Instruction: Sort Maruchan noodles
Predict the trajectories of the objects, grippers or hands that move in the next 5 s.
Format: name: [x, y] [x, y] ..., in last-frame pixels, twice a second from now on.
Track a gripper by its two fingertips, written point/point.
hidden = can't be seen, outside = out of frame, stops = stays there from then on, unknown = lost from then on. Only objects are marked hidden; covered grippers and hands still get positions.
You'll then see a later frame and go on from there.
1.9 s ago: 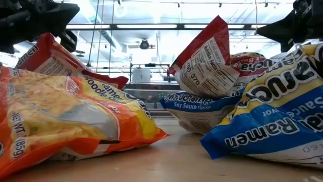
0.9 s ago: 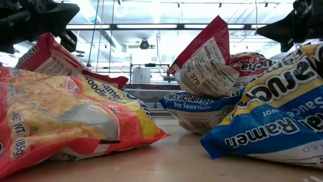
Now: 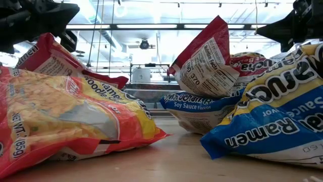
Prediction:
robot's right gripper: [257, 30]/[257, 31] [257, 30]/[257, 31] [257, 20]/[257, 20] [257, 18]/[257, 19] [255, 15]/[255, 15] [232, 11]/[232, 11] [206, 42]/[205, 44] [211, 71]/[206, 77] [225, 102]/[220, 105] [221, 100]/[221, 100] [212, 47]/[212, 47]

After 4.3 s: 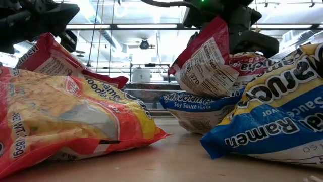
robot's right gripper: [222, 108]/[221, 108] [214, 69]/[214, 69] [218, 29]/[218, 29] [255, 76]/[255, 76] [255, 103]/[255, 103] [238, 89]/[239, 89] [197, 45]/[197, 49] [180, 51]/[175, 61] [178, 51]/[167, 68] [176, 65]/[168, 79] [177, 69]/[173, 77]

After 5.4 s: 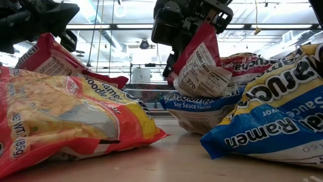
red beef ramen packet: [215, 68] [219, 68] [219, 80] hidden hidden hidden hidden hidden hidden [208, 36] [219, 60]
robot's right gripper: [177, 75]/[174, 80] [183, 73]/[183, 73] [186, 60]/[186, 60] [188, 67]/[185, 71] [213, 74]/[202, 85] [257, 92]/[241, 90] [265, 113]/[258, 110] [247, 84]/[246, 84] [218, 40]/[218, 40] [213, 19]/[213, 19] [244, 45]/[244, 45]

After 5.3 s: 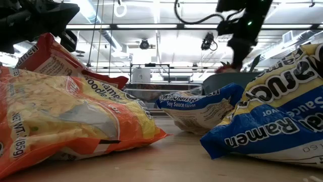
blue soy sauce ramen packet: [200, 109] [200, 109] [200, 109] [201, 109] [202, 109] [203, 109] [199, 109] [197, 109] [198, 110] [199, 111] [193, 100]
robot's right gripper: [232, 70]/[232, 70] [245, 92]/[245, 92] [235, 66]/[235, 68] [197, 39]/[196, 46] [178, 61]/[176, 70] [189, 97]/[184, 101] [183, 102]/[181, 102] [189, 94]/[188, 94] [163, 74]/[163, 76] [166, 101]/[168, 103] [174, 110]/[174, 110]

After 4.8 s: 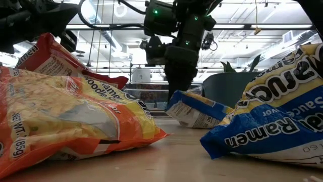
blue soy sauce ramen packet: [199, 111] [184, 85] [169, 58] [154, 32] [168, 67] [176, 90] [168, 105] [168, 109] stops
robot's right gripper: [169, 107]/[170, 108] [170, 108]/[169, 109] [159, 77]/[159, 78] [149, 11]/[149, 11] [162, 47]/[162, 47] [170, 69]/[170, 69] [172, 77]/[173, 78] [184, 84]/[184, 85] [177, 69]/[177, 71] [175, 54]/[173, 58] [265, 58]/[255, 69]

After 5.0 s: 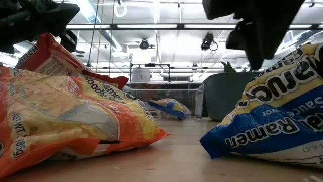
blue soy sauce ramen packet: hidden hidden hidden [248, 97] [218, 76] [168, 64] [172, 45] [182, 74] [180, 93] [183, 98] [186, 99]
robot's right gripper: [265, 58]/[255, 69] [322, 83]/[303, 95] [302, 95]/[293, 99] [268, 89]/[267, 89] [216, 53]/[215, 53] [171, 45]/[171, 45] [172, 30]/[172, 30] [183, 62]/[183, 62] [181, 64]/[181, 66] [180, 49]/[180, 54] [269, 28]/[259, 43]

